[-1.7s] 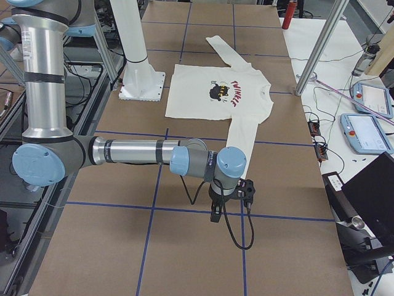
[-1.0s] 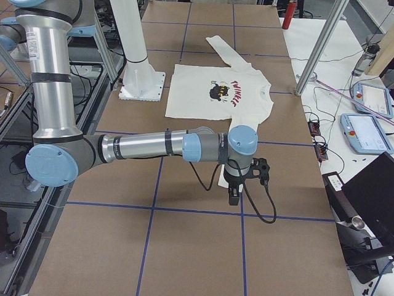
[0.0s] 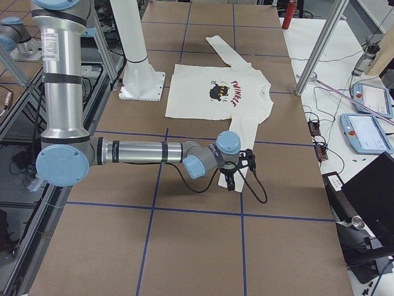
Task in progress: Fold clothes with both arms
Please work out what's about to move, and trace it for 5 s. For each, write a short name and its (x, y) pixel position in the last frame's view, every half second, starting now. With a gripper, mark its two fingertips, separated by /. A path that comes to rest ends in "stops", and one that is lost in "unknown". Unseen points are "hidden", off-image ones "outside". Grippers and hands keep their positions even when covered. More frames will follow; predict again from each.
robot's right gripper: (227, 169)/(231, 187) (224, 173)/(227, 191) (226, 178)/(229, 195) (225, 177)/(228, 194) (225, 178)/(229, 195) (225, 182)/(228, 195) (227, 184)/(228, 191) (232, 180)/(232, 180) (246, 147)/(246, 147) (255, 93)/(255, 93) (249, 59)/(249, 59)

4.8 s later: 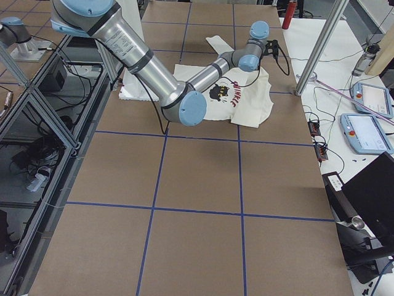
robot's left gripper: outside outside outside outside outside/(232, 2) (227, 10)/(227, 15) (219, 18)/(221, 22) (211, 31)/(215, 36) (211, 33)/(214, 38) stops
robot's right gripper: (253, 64)/(253, 64) (244, 60)/(244, 60) (241, 56)/(241, 56) (233, 48)/(234, 57) (237, 50)/(237, 63) (242, 63)/(241, 75) (243, 97)/(246, 110) (239, 121)/(244, 135) (237, 125)/(243, 139) stops

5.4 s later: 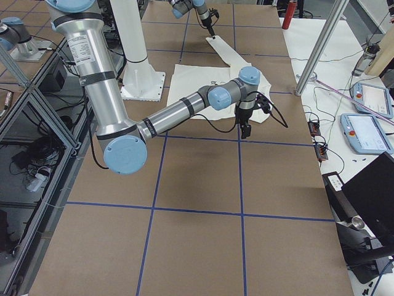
robot's left gripper: (211, 34)/(214, 40) (211, 35)/(214, 40) (212, 37)/(213, 40) (213, 38)/(213, 39) (213, 37)/(213, 37) (222, 37)/(222, 37) (240, 42)/(240, 42) (254, 65)/(255, 65) (252, 81)/(253, 81) (245, 96)/(247, 97) (243, 92)/(246, 97)
robot's right gripper: (237, 124)/(243, 138) (238, 124)/(243, 138) (238, 124)/(243, 138) (238, 124)/(243, 138) (237, 126)/(242, 140) (230, 135)/(234, 150) (221, 142)/(224, 158) (221, 144)/(224, 159) (222, 145)/(225, 160) (224, 144)/(226, 159) (224, 139)/(227, 154)

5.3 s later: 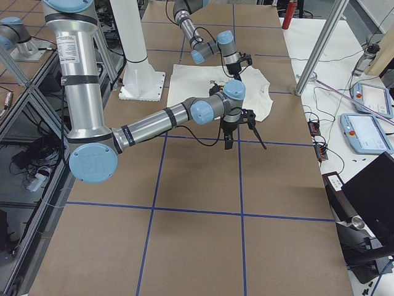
robot's left gripper: (238, 88)/(240, 93) (226, 64)/(223, 70) (217, 48)/(213, 54) (216, 47)/(213, 53) (216, 47)/(213, 53) (216, 47)/(213, 53) (216, 47)/(213, 53) (216, 47)/(213, 53) (216, 47)/(213, 53) (200, 55)/(200, 60) (182, 61)/(184, 67)
robot's right gripper: (225, 131)/(226, 146) (210, 117)/(209, 131) (185, 104)/(182, 116) (173, 106)/(170, 118) (172, 110)/(168, 121) (171, 111)/(168, 121) (170, 113)/(168, 119) (169, 114)/(169, 116) (169, 114)/(169, 114) (172, 108)/(172, 108) (176, 107)/(176, 108)

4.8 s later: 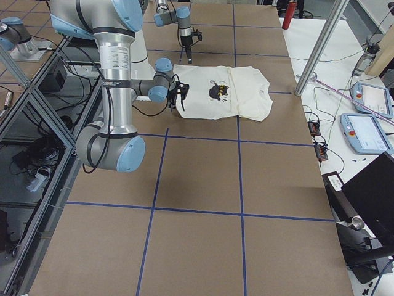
cream long-sleeve shirt: (221, 92) (221, 92) (221, 92) (221, 92) (221, 92) (221, 92) (216, 90) (208, 88) (204, 86) (206, 87) (208, 87)
robot's left gripper: (185, 61)/(187, 66) (177, 61)/(179, 67) (175, 63)/(176, 70) (175, 64)/(176, 70) (175, 65)/(176, 69) (175, 66)/(175, 67) (175, 61)/(175, 61) (169, 45)/(169, 45) (156, 38)/(156, 38) (162, 38)/(162, 38) (178, 38)/(178, 39)
robot's right gripper: (175, 107)/(175, 108) (176, 107)/(176, 108) (176, 107)/(176, 108) (176, 107)/(176, 108) (176, 108)/(176, 108) (176, 108)/(176, 108) (176, 105)/(176, 105) (163, 96)/(163, 97) (147, 93)/(146, 94) (163, 91)/(162, 91) (187, 90)/(187, 90)

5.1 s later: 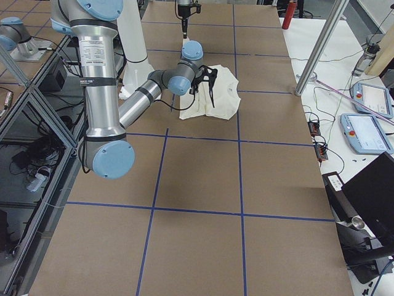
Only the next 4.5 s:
robot's left gripper: (183, 39)/(183, 39) (204, 42)/(204, 42) (214, 47)/(214, 47) (221, 55)/(221, 55) (223, 57)/(223, 57) (223, 57)/(223, 57) (224, 58)/(225, 60) (223, 52)/(227, 57) stops
robot's right gripper: (194, 91)/(194, 91) (212, 94)/(212, 94) (224, 98)/(224, 99) (229, 105)/(229, 105) (232, 108)/(232, 108) (232, 105)/(232, 105) (233, 102)/(230, 109) (227, 97)/(222, 110) (207, 103)/(203, 115) (198, 111)/(193, 123)

